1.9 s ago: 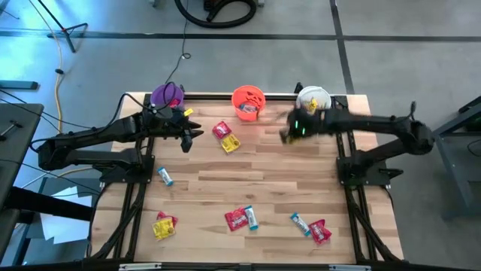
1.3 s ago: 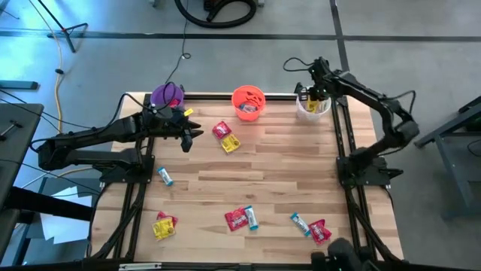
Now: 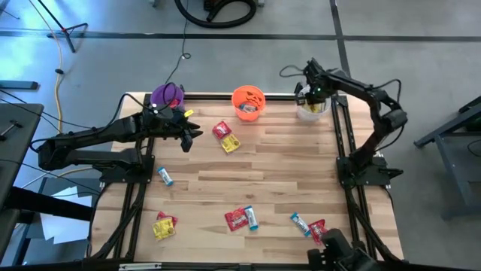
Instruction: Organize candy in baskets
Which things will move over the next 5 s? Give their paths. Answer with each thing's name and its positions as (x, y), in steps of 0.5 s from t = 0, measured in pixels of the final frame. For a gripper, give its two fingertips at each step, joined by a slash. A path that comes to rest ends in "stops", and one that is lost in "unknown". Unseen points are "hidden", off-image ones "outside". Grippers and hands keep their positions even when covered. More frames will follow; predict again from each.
blue and white candy bar: (251, 218) (251, 218) (251, 217) (252, 216) (252, 214) (250, 183) (248, 124) (252, 105) stops
robot's left gripper: (200, 127)/(202, 132) (199, 124)/(201, 129) (200, 132)/(201, 134) (198, 145)/(198, 145) (195, 148)/(195, 148) (194, 142)/(194, 142) (195, 147)/(195, 147) (195, 152)/(195, 152) (178, 187)/(178, 188) (156, 217)/(157, 223) (155, 217)/(158, 226)
robot's right gripper: (310, 103)/(312, 103) (286, 119)/(291, 117) (263, 183)/(268, 180) (248, 209)/(258, 204) (247, 218)/(257, 213) (244, 193)/(245, 192) (247, 108)/(247, 107) (248, 101)/(249, 101) (245, 95)/(251, 91) (248, 87)/(253, 83) (246, 90)/(251, 85)

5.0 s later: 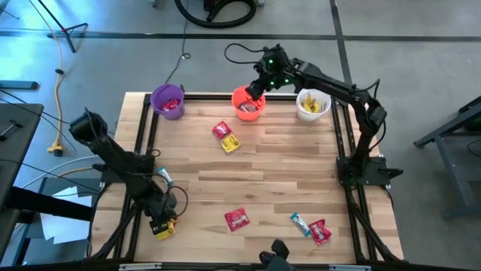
yellow candy packet: (164, 229) (163, 232) (175, 213) (198, 175) (206, 148) (208, 143) (214, 151) (222, 167) (222, 167) (223, 165) (228, 152)
robot's left gripper: (155, 217)/(158, 226) (155, 225)/(156, 228) (171, 215)/(171, 215) (197, 166)/(197, 166) (206, 139)/(206, 139) (209, 134)/(209, 134) (211, 129)/(211, 129) (207, 132)/(207, 132) (190, 132)/(190, 132) (185, 133)/(185, 133) (185, 133)/(185, 133)
robot's right gripper: (246, 90)/(251, 85) (244, 92)/(250, 87) (251, 100)/(254, 96) (238, 117)/(238, 114) (230, 136)/(228, 129) (223, 144)/(221, 136) (214, 140)/(214, 137) (227, 143)/(227, 142) (227, 162)/(231, 157) (222, 162)/(226, 158) (224, 162)/(224, 161)

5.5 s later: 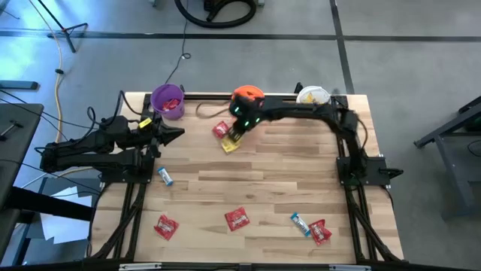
yellow candy packet: (233, 139) (273, 115) (313, 92) (311, 100) stops
red candy packet: (222, 130) (222, 130) (222, 130) (222, 130) (222, 130) (222, 130) (223, 129) (220, 126) (202, 118) (185, 109) (171, 103)
robot's left gripper: (185, 130)/(185, 130) (185, 127)/(185, 127) (187, 125)/(187, 125) (195, 128)/(195, 128) (203, 131)/(203, 131) (213, 126)/(216, 130) (215, 129)/(219, 135) (217, 129)/(221, 134) (216, 129)/(217, 129) (178, 106)/(178, 106) (163, 107)/(163, 107)
robot's right gripper: (234, 131)/(234, 131) (297, 86)/(297, 86) (314, 84)/(314, 84) (312, 102)/(313, 101) (310, 77)/(317, 73) (307, 67)/(315, 62) (306, 68)/(313, 64) (305, 67)/(313, 63) (305, 67)/(313, 63) (303, 66)/(310, 62) (299, 69)/(306, 64)

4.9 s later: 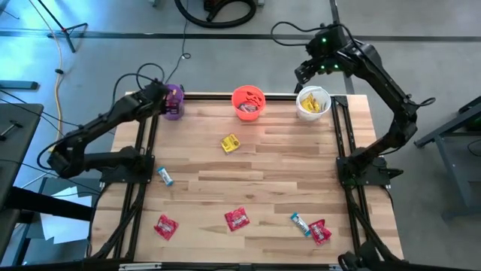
blue and white candy bar: (301, 224) (301, 224) (301, 224) (301, 224) (301, 224) (300, 224) (294, 222) (278, 196) (258, 130) (252, 86) (250, 103)
robot's left gripper: (163, 105)/(163, 105) (162, 107)/(167, 108) (177, 106)/(179, 107) (195, 122)/(195, 122) (199, 131)/(199, 131) stops
robot's right gripper: (300, 69)/(307, 64) (293, 77)/(299, 71) (281, 143)/(281, 143) (293, 202)/(293, 202) (293, 224)/(300, 219) (295, 225)/(303, 220) (291, 219)/(294, 216) (276, 191)/(279, 189) (256, 129)/(258, 128) (250, 86)/(252, 85) (251, 101)/(253, 100)

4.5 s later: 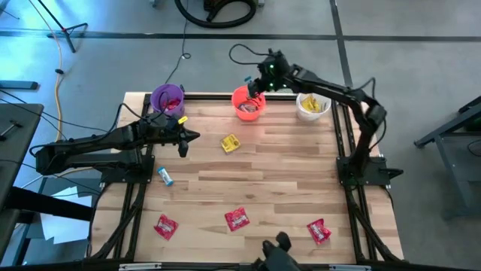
blue and white candy bar: (252, 86) (250, 103) stops
red candy packet: (237, 219) (237, 219) (237, 219) (237, 219) (237, 219) (237, 219) (237, 219) (237, 220) (231, 209) (215, 155) (190, 108)
robot's left gripper: (200, 135)/(200, 135) (200, 135)/(200, 135) (199, 136)/(199, 136) (198, 137)/(198, 137) (203, 161)/(203, 163) (213, 193)/(211, 199) (229, 203)/(227, 213) (234, 213)/(231, 223) (228, 215)/(228, 216) (219, 158)/(219, 158) (176, 106)/(176, 106)
robot's right gripper: (250, 86)/(252, 85) (251, 101)/(253, 100) (253, 104)/(258, 101) (273, 177)/(274, 176) (279, 204)/(279, 204) (280, 202)/(280, 202) (279, 203)/(279, 203) (279, 203)/(279, 203) (279, 203)/(279, 203) (273, 195)/(273, 195) (265, 177)/(265, 177)

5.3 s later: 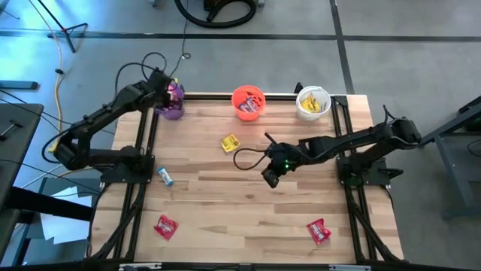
red candy packet: (174, 93) (172, 102) stops
yellow candy packet: (230, 143) (230, 143) (230, 143) (230, 143) (230, 143) (230, 143) (234, 142) (240, 141) (245, 139) stops
robot's left gripper: (167, 100)/(168, 100) (168, 101)/(173, 101) (179, 107)/(184, 110) (198, 149)/(199, 149) (215, 142)/(220, 143) (217, 143)/(223, 146) (225, 142)/(229, 144) (241, 137)/(241, 137) (250, 131)/(250, 131) stops
robot's right gripper: (262, 174)/(262, 174) (261, 173)/(261, 173) (264, 171)/(264, 171) (275, 160)/(275, 160) (280, 151)/(280, 151) (281, 150)/(281, 150) (281, 150)/(281, 150) (277, 147)/(278, 146) (266, 141)/(267, 133) (258, 142)/(258, 133) (246, 142)/(247, 138)

